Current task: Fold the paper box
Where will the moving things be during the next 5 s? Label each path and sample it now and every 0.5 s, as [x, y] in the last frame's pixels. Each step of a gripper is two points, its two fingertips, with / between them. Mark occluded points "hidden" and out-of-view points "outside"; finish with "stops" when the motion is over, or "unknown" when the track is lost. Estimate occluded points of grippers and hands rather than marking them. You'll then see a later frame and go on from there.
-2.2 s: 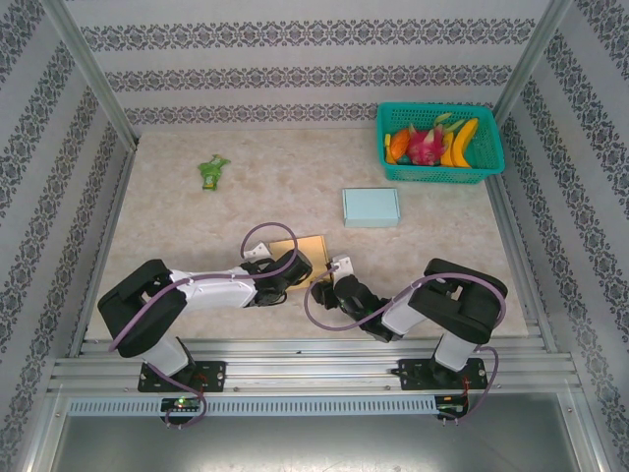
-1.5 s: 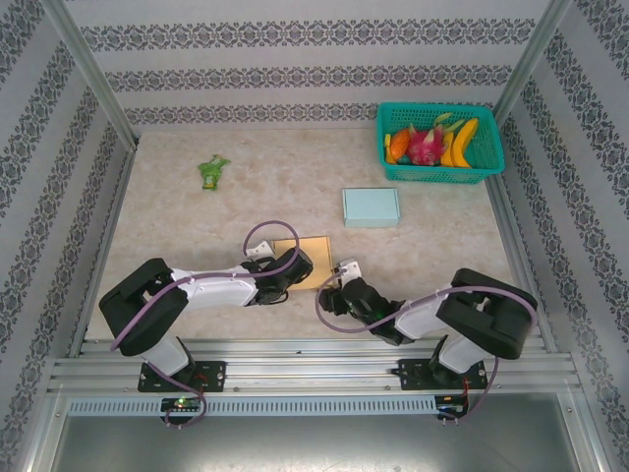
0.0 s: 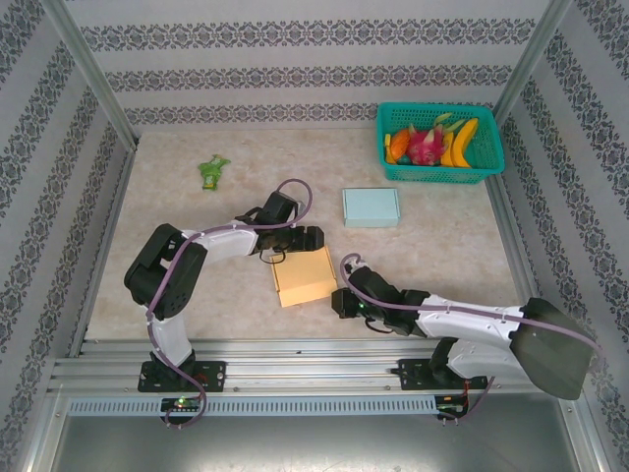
orange paper box: [304, 276] [304, 278] [302, 281] [300, 287] [302, 292] [302, 292] [302, 292] [304, 291] [300, 280] stops
robot's left gripper: [297, 244]/[320, 243] [297, 248]/[319, 246] [299, 254]/[320, 252] [302, 256]/[323, 253] [283, 259]/[307, 253] [270, 274]/[293, 268] [284, 267]/[307, 263] [298, 270]/[321, 267] [283, 254]/[307, 247] [267, 275]/[292, 270] [273, 284]/[298, 281]
robot's right gripper: [334, 299]/[337, 299] [334, 294]/[337, 294] [332, 290]/[335, 290] [326, 285]/[329, 285] [343, 277]/[346, 277] [349, 290]/[351, 290] [337, 284]/[339, 284] [334, 281]/[335, 282] [334, 262]/[336, 263] [336, 298]/[337, 298] [313, 305]/[314, 305]

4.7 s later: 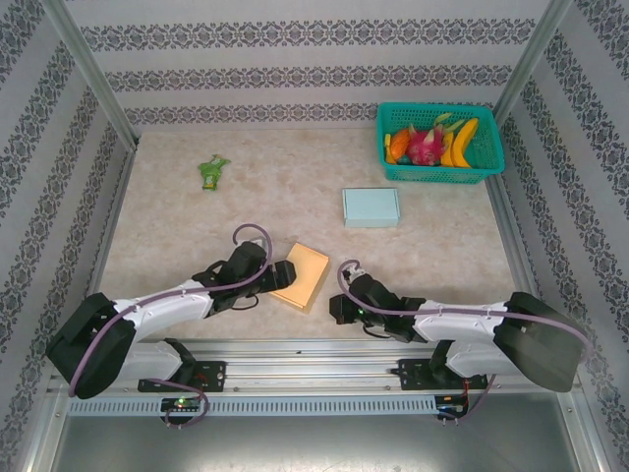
orange paper box: [300, 276] [294, 276] [277, 270] [282, 269] [287, 268] [291, 268] [294, 268] stops
robot's left gripper: [267, 277]/[292, 273] [266, 286]/[291, 281] [249, 285]/[275, 277] [254, 277]/[278, 268] [256, 289]/[280, 280] [264, 283]/[289, 275] [256, 272]/[281, 261] [258, 286]/[282, 277] [263, 293]/[288, 284] [266, 288]/[291, 279] [266, 285]/[290, 276]
robot's right gripper: [331, 304]/[332, 304] [301, 306]/[302, 306] [287, 298]/[288, 298] [300, 300]/[301, 300] [298, 300]/[299, 300] [300, 295]/[302, 295] [309, 293]/[315, 293] [331, 260]/[349, 256] [313, 248]/[330, 242] [306, 248]/[322, 242] [305, 251]/[320, 245]

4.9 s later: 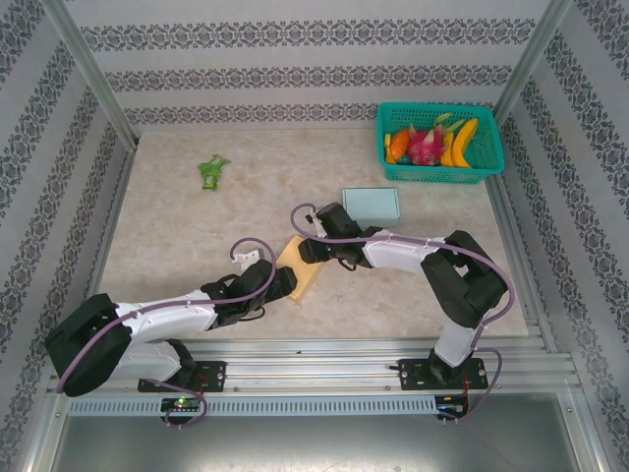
orange paper box: [297, 268] [307, 260] [305, 238] [304, 217] [303, 215] stops
robot's left gripper: [265, 286]/[290, 277] [271, 267]/[296, 257] [279, 224]/[302, 213] [277, 209]/[299, 197] [271, 197]/[296, 186] [242, 211]/[274, 200] [190, 227]/[226, 224] [166, 241]/[201, 234] [171, 228]/[204, 222] [191, 219]/[223, 220] [188, 219]/[221, 220]
robot's right gripper: [305, 250]/[320, 244] [314, 246]/[329, 243] [320, 235]/[335, 235] [316, 212]/[331, 212] [319, 210]/[335, 211] [353, 203]/[374, 199] [410, 216]/[447, 217] [419, 221]/[454, 224] [415, 218]/[448, 221] [408, 217]/[440, 218] [405, 214]/[437, 214]

